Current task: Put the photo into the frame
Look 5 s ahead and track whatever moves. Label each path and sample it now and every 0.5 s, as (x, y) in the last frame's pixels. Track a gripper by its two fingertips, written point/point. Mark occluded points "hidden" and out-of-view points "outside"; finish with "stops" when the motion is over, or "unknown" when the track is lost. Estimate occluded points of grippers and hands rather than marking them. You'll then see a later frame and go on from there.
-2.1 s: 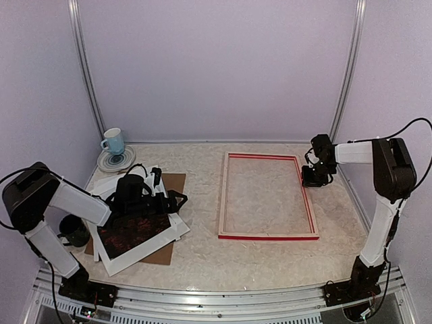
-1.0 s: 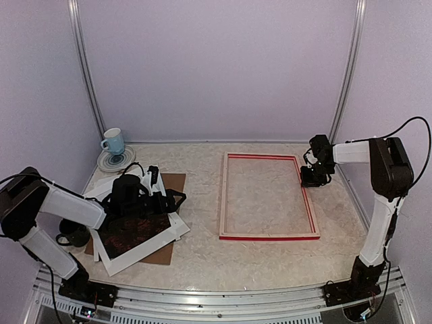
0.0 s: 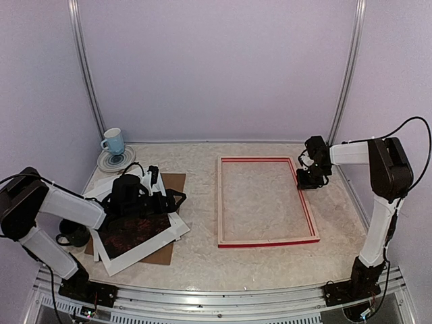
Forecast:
white mat board: (128, 214) (128, 214) (128, 214) (128, 214) (128, 214) (128, 214) (128, 215) (128, 215) (128, 214) (131, 213) (144, 206)
robot's left gripper: (168, 199)/(185, 196) (166, 197)/(184, 195) (156, 202)/(174, 199) (147, 205)/(166, 201) (147, 205)/(166, 200) (147, 206)/(165, 201) stops
robot's right gripper: (298, 188)/(303, 188) (291, 172)/(303, 172) (219, 175)/(232, 173) (183, 204)/(195, 203) (181, 221)/(192, 219) (177, 225)/(188, 225) (175, 227)/(184, 229) (178, 226)/(184, 230) (179, 226)/(181, 228) (182, 227)/(182, 227) (193, 212)/(193, 212)

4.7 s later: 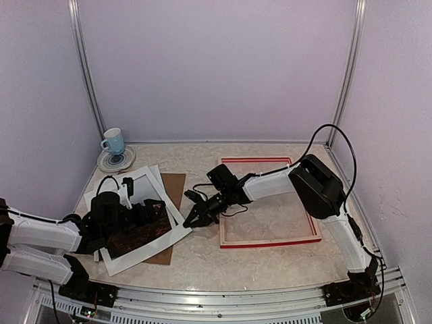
white mat board: (132, 213) (150, 204) (168, 199) (191, 195) (215, 193) (230, 193) (238, 194) (245, 195) (252, 196) (255, 195) (258, 193)
robot's left gripper: (146, 208)/(164, 203) (146, 209)/(165, 204) (148, 208)/(167, 203) (149, 208)/(168, 204) (151, 210)/(170, 206) (153, 210)/(171, 206) (155, 204)/(173, 200) stops
robot's right gripper: (186, 225)/(186, 225) (197, 209)/(197, 209) (217, 210)/(217, 210) (236, 209)/(236, 209) (263, 211)/(263, 211) (279, 217)/(279, 217) (290, 221)/(290, 221) (296, 223)/(296, 223) (300, 225)/(300, 225) (303, 224)/(303, 224) (306, 218)/(306, 218)

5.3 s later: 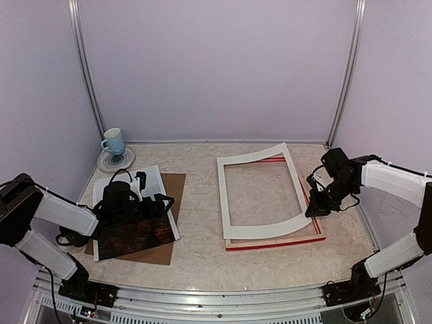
white mat board: (261, 190) (264, 190) (266, 189) (267, 189) (267, 189) (269, 189) (268, 186) (268, 184) (268, 187) (268, 189) (267, 191)
robot's right gripper: (307, 215)/(307, 215) (310, 215)/(311, 215) (313, 209)/(315, 209) (314, 210)/(316, 210) (315, 206)/(317, 206) (315, 207)/(317, 207) (313, 197)/(315, 197) (315, 195)/(318, 195) (316, 198)/(319, 198) (314, 201)/(317, 201) (312, 199)/(317, 200)

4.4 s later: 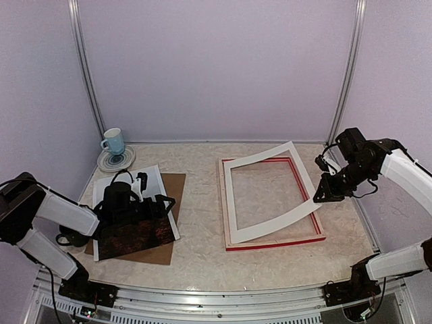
robot's right gripper: (315, 200)/(318, 200) (312, 200)/(317, 200) (311, 199)/(317, 199) (311, 199)/(318, 199) (311, 201)/(319, 200) (308, 203)/(319, 201) (308, 200)/(324, 198) (292, 193)/(311, 193) (286, 191)/(305, 190) stops

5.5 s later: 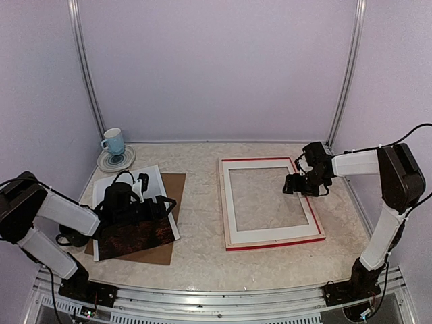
red wooden picture frame: (264, 198) (264, 198) (264, 198) (261, 196) (258, 195) (252, 194) (246, 194) stops
white mat board: (265, 197) (265, 197) (265, 197) (262, 196) (258, 195) (252, 194) (246, 194) stops
robot's left gripper: (158, 205)/(175, 202) (158, 205)/(175, 202) (158, 206)/(175, 202) (158, 206)/(175, 202) (159, 206)/(175, 202) (159, 206)/(176, 202) (159, 206)/(176, 202) (159, 205)/(175, 202) (153, 201)/(171, 197) (139, 198)/(158, 193) (134, 200)/(154, 194)
robot's right gripper: (284, 191)/(302, 193) (289, 186)/(306, 188) (298, 191)/(313, 193) (300, 192)/(306, 193) (299, 193)/(302, 194) (290, 193)/(294, 194) (285, 193)/(293, 194) (272, 176)/(286, 177) (213, 181)/(229, 179) (175, 204)/(190, 202) (174, 220)/(187, 219)

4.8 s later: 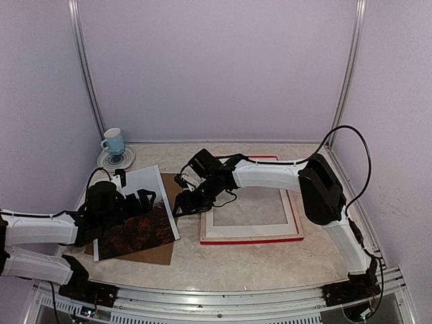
landscape photo print: (131, 209) (131, 209) (131, 209) (131, 209) (131, 209) (130, 209) (130, 208) (133, 208) (144, 203) (163, 191) (192, 180)
robot's left gripper: (134, 200)/(154, 194) (134, 200)/(154, 194) (135, 204)/(155, 198) (139, 209)/(158, 203) (142, 216)/(161, 209) (144, 216)/(163, 209) (145, 217)/(163, 210) (145, 216)/(163, 209) (144, 206)/(161, 199) (142, 203)/(159, 196) (144, 194)/(162, 187)
robot's right gripper: (174, 216)/(188, 214) (173, 228)/(185, 227) (170, 230)/(181, 231) (169, 230)/(180, 231) (167, 229)/(177, 231) (168, 229)/(175, 230) (171, 231)/(175, 233) (174, 230)/(174, 230) (179, 219)/(179, 220) (194, 199)/(194, 199) (209, 181)/(209, 181)

